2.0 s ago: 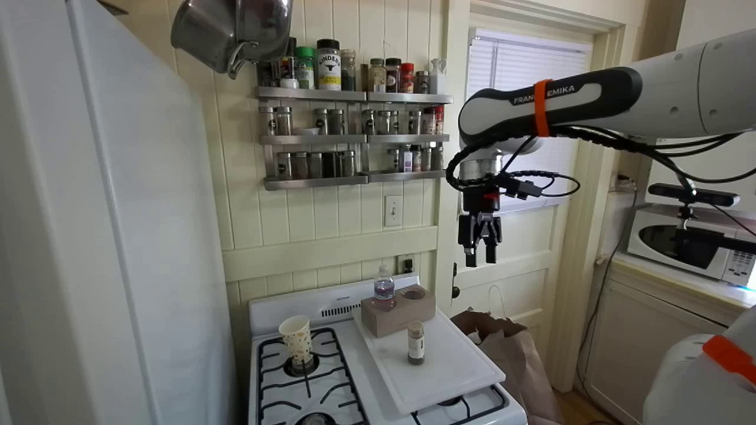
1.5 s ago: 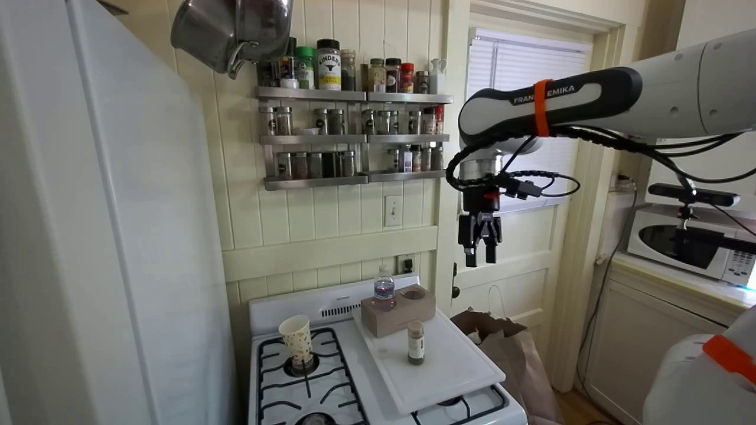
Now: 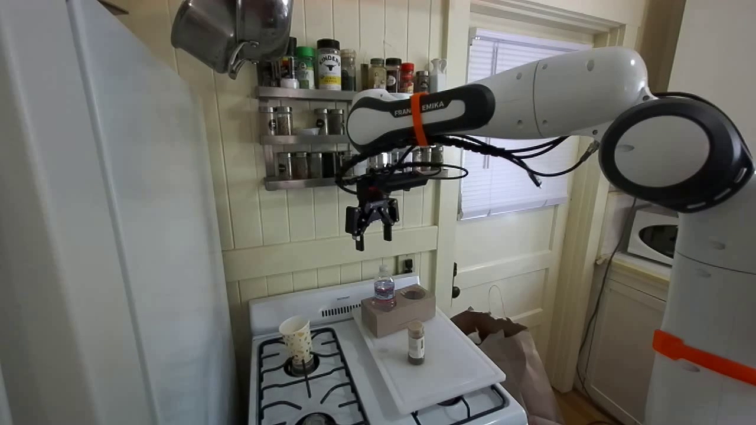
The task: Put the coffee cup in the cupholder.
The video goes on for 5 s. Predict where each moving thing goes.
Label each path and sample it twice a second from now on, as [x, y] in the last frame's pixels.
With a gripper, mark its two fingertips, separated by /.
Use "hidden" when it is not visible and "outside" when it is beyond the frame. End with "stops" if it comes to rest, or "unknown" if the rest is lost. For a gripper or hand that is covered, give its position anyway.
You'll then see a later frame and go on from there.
patterned paper coffee cup: [297, 339] [297, 339] [297, 339] [297, 339] [297, 339] [297, 339] [299, 339] [295, 329] [283, 300] [290, 299] [297, 297]
gripper: [388, 241]/[363, 250] [364, 259]/[334, 262] [339, 289]/[306, 289] [335, 296]/[302, 296] [328, 312]/[297, 311] [326, 326]/[303, 327] [316, 329]/[311, 329] [306, 315]/[306, 315] [299, 289]/[298, 289] [311, 286]/[310, 286] [313, 284]/[313, 284]

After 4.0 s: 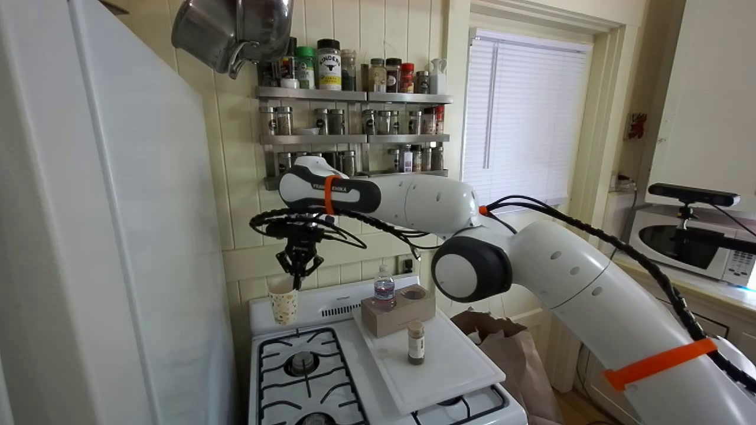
patterned paper coffee cup: [283, 300] [290, 299] [297, 297] [305, 295] [318, 281] [339, 269] [369, 261] [393, 257] [404, 255] [406, 259] [435, 258]
gripper: [299, 289]/[298, 289] [311, 286]/[310, 286] [313, 284]/[313, 284] [321, 283]/[320, 282] [334, 272]/[333, 272] [353, 264]/[352, 263] [385, 266]/[385, 265] [403, 262]/[403, 261] [411, 264]/[411, 263] [410, 266]/[409, 265] [443, 272]/[443, 271]

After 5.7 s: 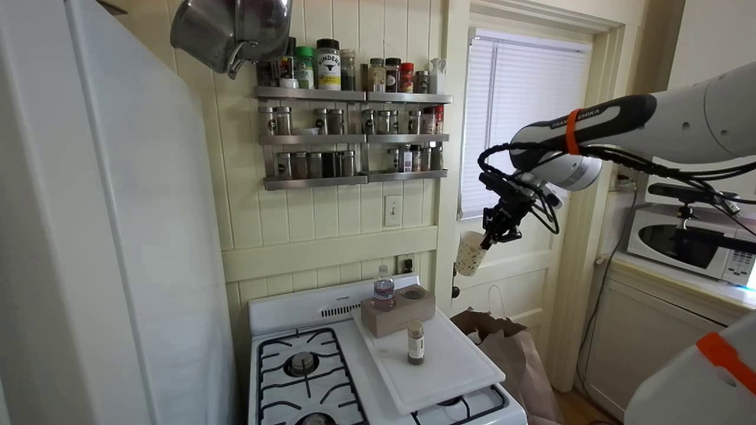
patterned paper coffee cup: [471, 253] [466, 248] [432, 233] [411, 256] [408, 264] [407, 276] [412, 278] [413, 283] [412, 290] stops
gripper: [485, 250]/[484, 250] [481, 245]/[481, 244] [446, 226]/[446, 226] [424, 248]/[424, 248] [419, 258]/[418, 258] [416, 268]/[415, 268] [420, 271]/[419, 270] [419, 272]/[419, 272] [417, 287]/[416, 287] [423, 285]/[414, 280] [437, 264]/[416, 255]

